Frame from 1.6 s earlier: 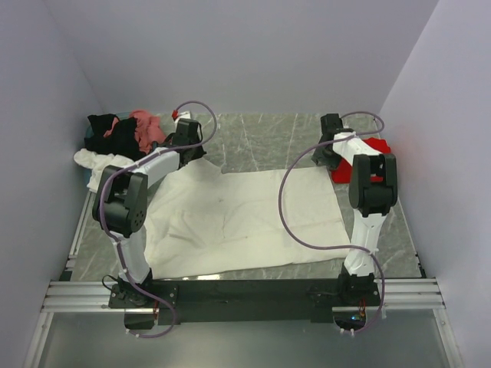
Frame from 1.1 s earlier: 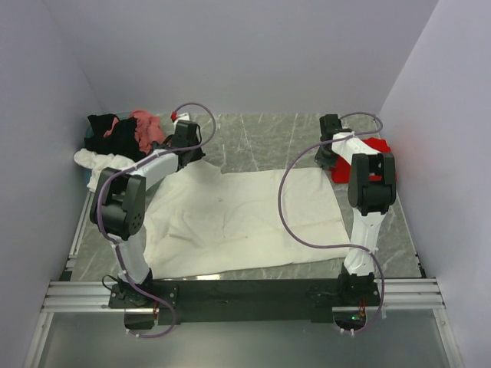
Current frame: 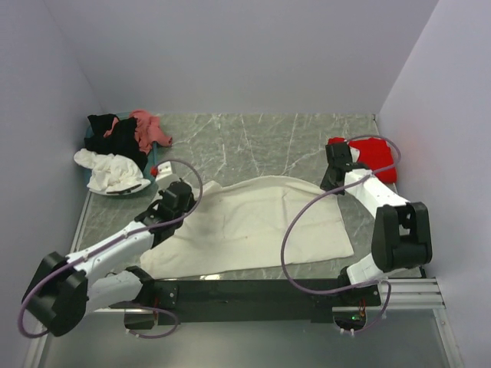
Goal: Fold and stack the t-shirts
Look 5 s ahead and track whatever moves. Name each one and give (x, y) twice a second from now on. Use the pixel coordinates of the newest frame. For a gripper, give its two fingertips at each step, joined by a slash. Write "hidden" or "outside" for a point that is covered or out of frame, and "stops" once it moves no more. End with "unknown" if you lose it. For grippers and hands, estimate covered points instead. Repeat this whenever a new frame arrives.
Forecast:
cream white t-shirt: (247, 227) (247, 231) (246, 235) stops
robot's left gripper: (190, 192)/(190, 192) (183, 211)/(183, 211) (185, 220)/(185, 220) (183, 225)/(183, 225) (179, 233)/(191, 228) (179, 225)/(196, 218) (168, 209)/(187, 198) (162, 206)/(181, 195) (160, 204)/(178, 193) stops
robot's right gripper: (329, 191)/(329, 191) (339, 198)/(339, 198) (342, 203)/(342, 203) (338, 209)/(338, 209) (339, 210)/(346, 213) (327, 194)/(342, 201) (248, 210)/(261, 209) (203, 222)/(215, 217) (199, 228)/(210, 223) (204, 230)/(204, 230) (210, 237)/(210, 237)

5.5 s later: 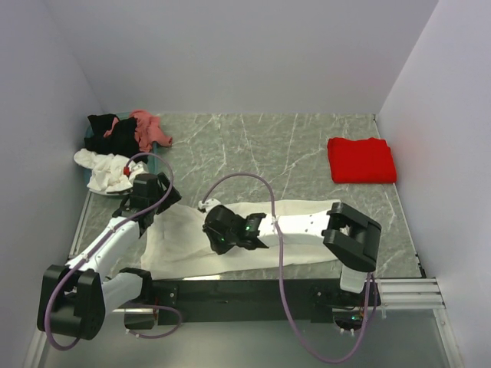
robot's left gripper: (159, 204)/(177, 193) (159, 205)/(177, 194) (159, 208)/(177, 196) (165, 206)/(172, 201) (166, 206)/(168, 204) (168, 206)/(168, 206) (168, 207)/(168, 207) (168, 207)/(169, 207) (169, 208)/(169, 208) (165, 213)/(174, 206) (167, 202)/(182, 193)
robot's right gripper: (212, 248)/(214, 247) (219, 250)/(223, 247) (207, 247)/(211, 244) (218, 253)/(222, 250) (268, 197)/(279, 196) (333, 189)/(345, 195) (330, 198)/(342, 205) (337, 205)/(337, 205) (345, 206)/(345, 206) (348, 206)/(348, 206) (345, 191)/(351, 194)

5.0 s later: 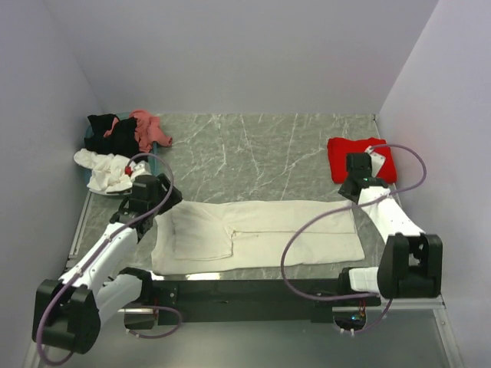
cream white t-shirt: (255, 235) (258, 230) (264, 223) (266, 215) (265, 207) (264, 203) (265, 202) (263, 198) (261, 195) stops
robot's left gripper: (165, 202)/(180, 193) (190, 224)/(205, 216) (199, 205)/(214, 199) (214, 174)/(229, 169) (216, 152)/(231, 148) (201, 164)/(217, 159) (203, 170)/(219, 165) (210, 154)/(226, 151) (222, 143)/(236, 140) (221, 135)/(237, 132) (248, 165)/(264, 164)
robot's right gripper: (347, 193)/(354, 196) (302, 201)/(309, 202) (292, 211)/(299, 212) (288, 216)/(295, 216) (280, 213)/(287, 213) (286, 209)/(293, 210) (282, 226)/(289, 227) (261, 234)/(268, 234) (228, 231)/(235, 230) (253, 216)/(261, 215) (275, 230)/(283, 230)

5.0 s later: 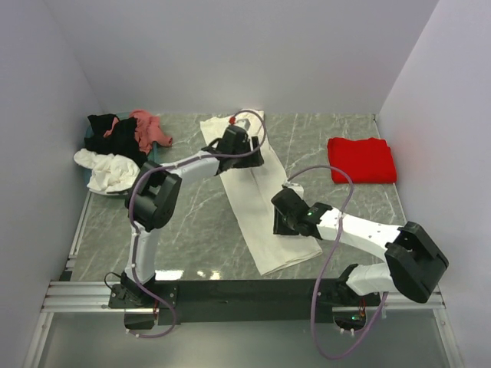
cream white t-shirt: (261, 193) (256, 193) (252, 193) (249, 196) (249, 196) (249, 196) (249, 196) (249, 196) (250, 198) (251, 202) (250, 212)
robot's left gripper: (247, 163)/(262, 162) (249, 172)/(265, 170) (249, 171)/(264, 170) (238, 171)/(254, 171) (219, 225)/(236, 224) (214, 253)/(232, 251) (212, 270)/(228, 268) (218, 273)/(228, 273) (223, 274)/(227, 273) (226, 278)/(226, 278) (226, 298)/(226, 298)
robot's right gripper: (275, 229)/(283, 229) (270, 237)/(278, 238) (251, 246)/(259, 246) (248, 255)/(256, 254) (271, 256)/(283, 256) (285, 261)/(298, 262) (283, 263)/(296, 264) (277, 267)/(289, 268) (283, 268)/(286, 269) (288, 275)/(288, 275) (287, 292)/(287, 292)

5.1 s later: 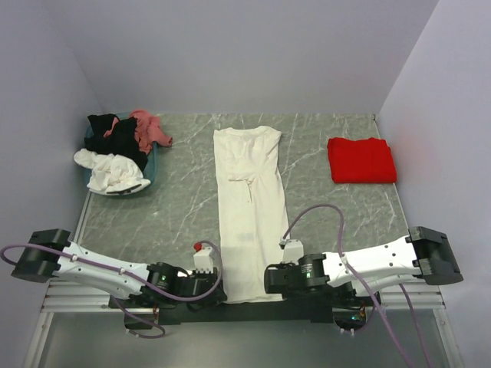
cream white t-shirt: (250, 214) (250, 202) (250, 192) (251, 185) (251, 180) (251, 179) (251, 179) (251, 179) (251, 179) (247, 188) (241, 203)
robot's left gripper: (226, 296)/(226, 296) (230, 262)/(230, 262) (221, 224)/(221, 224) (224, 200)/(224, 200) (224, 190)/(224, 190) (223, 190)/(223, 190) (214, 186)/(226, 183) (235, 188)/(250, 187) (247, 214)/(261, 214) (244, 222)/(258, 222) (226, 245)/(242, 246)
robot's right gripper: (287, 292)/(287, 292) (283, 258)/(283, 258) (276, 223)/(276, 223) (277, 200)/(277, 200) (277, 188)/(277, 188) (275, 185)/(275, 185) (268, 180)/(277, 180) (269, 178)/(280, 178) (263, 193)/(274, 193) (269, 174)/(280, 174) (277, 175)/(288, 175)

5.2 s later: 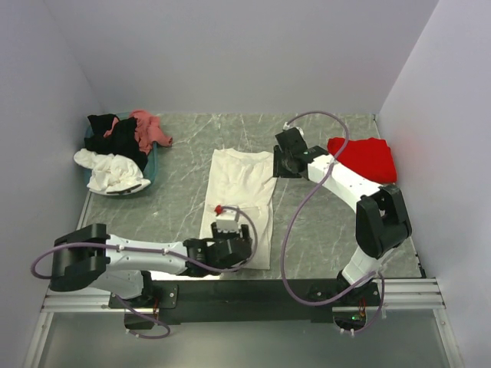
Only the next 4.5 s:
robot's left gripper: (234, 238)/(251, 240) (263, 238)/(280, 243) (251, 252)/(266, 258) (240, 250)/(256, 256) (236, 255)/(252, 261) (236, 258)/(251, 263) (236, 258)/(251, 263) (237, 258)/(252, 263) (241, 259)/(256, 263) (246, 260)/(261, 264)
robot's right gripper: (277, 174)/(288, 174) (282, 168)/(292, 168) (277, 169)/(286, 168) (274, 175)/(282, 173) (271, 179)/(279, 177) (267, 171)/(274, 168) (267, 178)/(272, 177) (268, 179)/(268, 179) (261, 167)/(261, 167) (261, 168)/(261, 168)

